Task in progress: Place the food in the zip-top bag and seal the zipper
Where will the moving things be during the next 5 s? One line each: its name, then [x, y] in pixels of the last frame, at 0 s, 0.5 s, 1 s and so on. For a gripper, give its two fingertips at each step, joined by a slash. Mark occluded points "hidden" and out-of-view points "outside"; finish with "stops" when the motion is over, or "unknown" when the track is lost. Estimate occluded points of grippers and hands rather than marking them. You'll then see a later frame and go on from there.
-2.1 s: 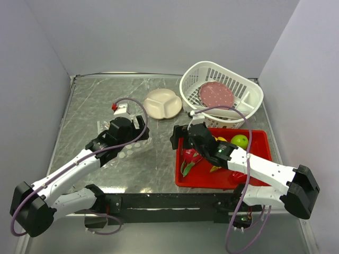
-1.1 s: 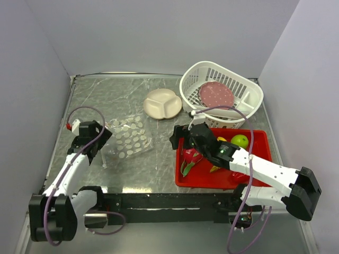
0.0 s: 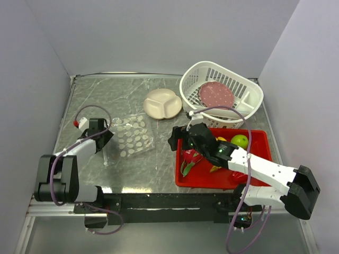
clear polka-dot zip-top bag: [128, 138] [130, 136] [134, 134] [136, 135] [138, 135] [140, 134] [140, 132] [139, 132] [126, 130] [109, 135] [116, 150]
robot's left gripper: [101, 144]/[108, 135] [109, 136]/[109, 136] [120, 131]/[120, 131] [125, 132]/[125, 132] [126, 132]/[126, 132] [126, 132]/[126, 131] [112, 122]/[115, 119] [116, 132]/[120, 128] [99, 121]/[99, 121] [111, 115]/[111, 115] [126, 126]/[126, 126]
robot's right gripper: [169, 140]/[185, 136] [168, 141]/[184, 138] [145, 141]/[158, 136] [127, 143]/[136, 140] [126, 138]/[135, 135] [129, 135]/[129, 135] [132, 131]/[132, 131] [132, 130]/[132, 130] [127, 126]/[127, 126] [130, 131]/[131, 131] [130, 138]/[140, 136]

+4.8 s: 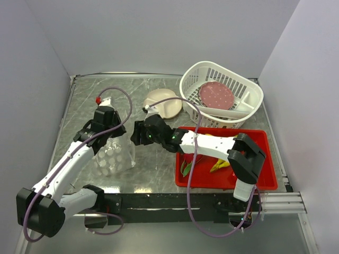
clear polka-dot zip-top bag: [115, 151] [119, 148] [129, 142] [127, 138] [132, 136] [134, 135] stops
pink dragon fruit with green leaves: [191, 157] [191, 157] [191, 157] [191, 157] [191, 157] [191, 157] [191, 157] [191, 156] [191, 155] [190, 152] [191, 148]
robot's left gripper: [124, 128]/[124, 128] [127, 125]/[127, 125] [121, 123]/[121, 123] [129, 118]/[129, 118] [138, 120]/[138, 120] [141, 121]/[141, 121] [142, 122]/[142, 122] stops
robot's right gripper: [131, 138]/[141, 136] [130, 136]/[134, 135] [148, 128]/[150, 127] [143, 121]/[156, 120] [184, 133]/[202, 137] [196, 145]/[212, 152] [189, 149]/[205, 154] [188, 163]/[199, 166] [186, 163]/[194, 166] [193, 165]/[195, 165] [200, 158]/[200, 158]

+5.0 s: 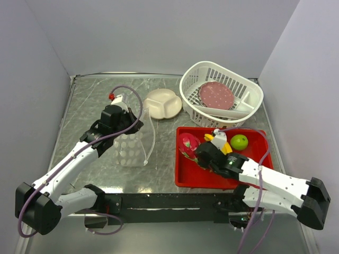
clear polka-dot zip-top bag: [134, 138] [136, 139] [139, 137] [143, 134] [152, 133] [154, 136] [162, 138] [149, 134] [131, 135] [132, 138] [133, 140]
pink dragon fruit with green leaves: [191, 148] [183, 132] [163, 136] [161, 136] [160, 128] [156, 118] [155, 140] [146, 139] [124, 138] [126, 141] [129, 144]
robot's left gripper: [143, 124]/[143, 124] [146, 126]/[146, 126] [149, 122]/[149, 122] [153, 123]/[153, 123] [163, 124]/[163, 124] [165, 127]/[165, 127] [160, 124]/[160, 124] [148, 122]/[148, 122] [142, 120]/[142, 120] [141, 124]/[141, 124] [138, 125]/[139, 125]
robot's right gripper: [200, 158]/[200, 158] [195, 141]/[195, 141] [177, 144]/[177, 144] [175, 141]/[175, 141] [173, 132]/[173, 132] [167, 124]/[167, 124] [161, 119]/[169, 119] [171, 117]/[182, 117] [163, 129]/[174, 128] [150, 137]/[160, 136] [153, 137]/[153, 137]

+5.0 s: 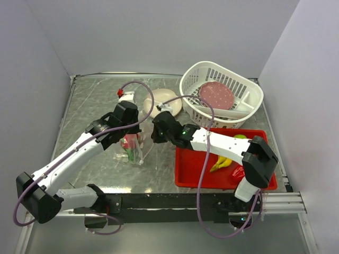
clear polka-dot zip-top bag: [133, 140] [133, 138] [135, 136] [139, 135] [144, 135] [146, 132] stops
pink dragon fruit with green leaves: [129, 144] [128, 142] [128, 141] [132, 140] [138, 139] [142, 139] stops
yellow banana bunch: [221, 152] [221, 152] [221, 152] [221, 152] [221, 152] [221, 152] [221, 152] [221, 153] [217, 150] [204, 141] [173, 120]
robot's left gripper: [137, 125]/[138, 125] [128, 123]/[130, 123] [121, 123]/[125, 123] [126, 128]/[129, 128] [123, 126]/[123, 126] [143, 121]/[143, 121] [153, 121]/[153, 121] [153, 121]/[153, 121] [152, 122]/[152, 122] [150, 121]/[150, 121] [149, 121]/[149, 121]
robot's right gripper: [152, 136]/[152, 136] [151, 130]/[151, 130] [153, 128]/[153, 128] [153, 127]/[153, 127] [160, 123]/[160, 123] [161, 129]/[171, 128] [201, 146]/[217, 153] [214, 159]/[226, 168] [219, 167]/[219, 167] [210, 158]/[211, 158] [179, 138]/[181, 139]

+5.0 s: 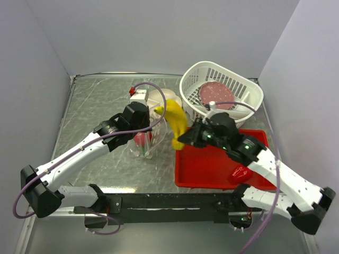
yellow banana bunch: [174, 121] [160, 118] [158, 120] [156, 122] [155, 121] [157, 128] stops
robot's right gripper: [180, 138]/[181, 139] [160, 134]/[161, 135] [157, 136]/[158, 137] [156, 137]/[157, 138] [155, 137]/[157, 137] [156, 135]/[163, 138] [157, 132]/[167, 135] [171, 129]/[177, 130] [172, 130]/[176, 131] [173, 129]/[177, 130] [169, 129]/[173, 130]

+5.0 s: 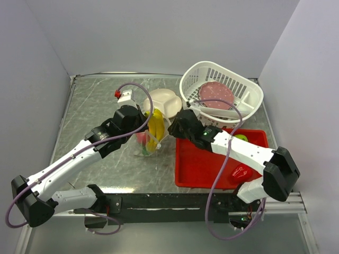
clear polka-dot zip-top bag: [149, 132] [144, 130] [141, 134] [148, 136] [151, 139] stops
pink dragon fruit with green leaves: [143, 140] [140, 138] [134, 142] [136, 144] stops
yellow banana bunch: [155, 129] [146, 126] [143, 130] [149, 133] [154, 135] stops
red bell pepper: [241, 174] [241, 174] [241, 174] [241, 174] [241, 174] [241, 174] [226, 169] [214, 170] [214, 168] [213, 165] [211, 157]
robot's left gripper: [147, 119]/[147, 119] [135, 119]/[135, 119] [129, 119]/[129, 119] [140, 120]/[140, 120] [147, 123]/[147, 123] [149, 124]/[149, 124] [149, 123]/[149, 123] stops
robot's right gripper: [169, 129]/[173, 130] [158, 125]/[158, 125] [160, 127]/[160, 127] [172, 123]/[188, 125] [223, 140]/[237, 153] [238, 153]/[249, 168] [235, 161]/[246, 172] [229, 154]/[243, 166] [211, 157]/[226, 168] [207, 163]/[222, 175] [205, 152]/[217, 160]

